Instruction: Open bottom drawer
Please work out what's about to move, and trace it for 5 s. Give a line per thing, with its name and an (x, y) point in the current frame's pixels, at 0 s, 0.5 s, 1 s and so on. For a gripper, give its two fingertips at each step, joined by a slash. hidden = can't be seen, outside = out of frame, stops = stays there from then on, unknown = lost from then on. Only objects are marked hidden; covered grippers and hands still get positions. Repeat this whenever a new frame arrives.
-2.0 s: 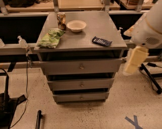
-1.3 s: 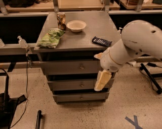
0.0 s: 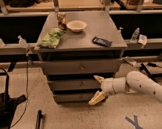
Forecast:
robot gripper: (94, 76)/(90, 104) (94, 78)/(88, 105) (94, 81)/(89, 106) (97, 86)/(92, 110) (99, 92)/(96, 113) (100, 94)/(97, 114) (96, 93)/(94, 114) (94, 92)/(92, 113) (94, 91)/(92, 113) (95, 92)/(93, 113) (97, 92)/(96, 113)

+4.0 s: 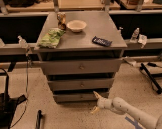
robot gripper: (94, 91)/(92, 113) (95, 92)/(93, 113) (97, 92)/(96, 113) (98, 92)/(99, 112) (97, 91)/(99, 110) (95, 90)/(98, 108) (95, 89)/(97, 106) (95, 90)/(96, 104) (94, 91)/(96, 104) stops

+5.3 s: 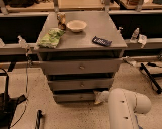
robot gripper: (94, 91)/(95, 104) (94, 92)/(94, 103) (95, 93)/(95, 105) (96, 95)/(96, 108) (96, 96)/(96, 109) (96, 96)/(96, 109) (96, 96)/(96, 109) (96, 96)/(97, 112) (95, 95)/(99, 114) (94, 92)/(97, 111) (93, 92)/(94, 109)

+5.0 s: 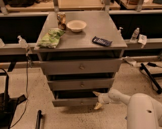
robot gripper: (93, 92)/(94, 109) (93, 96)/(93, 101) (94, 96)/(94, 98) (94, 95)/(94, 97) (94, 94)/(94, 96) (94, 94)/(94, 96) (94, 94)/(94, 96) (94, 95)/(94, 97) stops

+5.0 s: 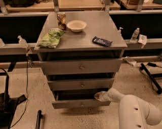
robot gripper: (94, 95)/(95, 97) (94, 94)/(94, 98) (92, 90)/(93, 99) (92, 92)/(93, 100) (92, 94)/(92, 100) (91, 97)/(91, 99) (90, 98)/(90, 99) (91, 98)/(92, 100) (92, 99)/(93, 101) (92, 100)/(93, 102) (90, 98)/(91, 100)

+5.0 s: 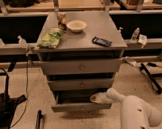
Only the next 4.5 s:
robot gripper: (90, 98)/(91, 100) (89, 96)/(89, 98) (89, 97)/(89, 99) (90, 99)/(91, 101) (91, 102)/(92, 103) (92, 103)/(93, 105) (91, 101)/(92, 103) (89, 99)/(90, 101) (89, 100)/(90, 102) (90, 102)/(91, 104)

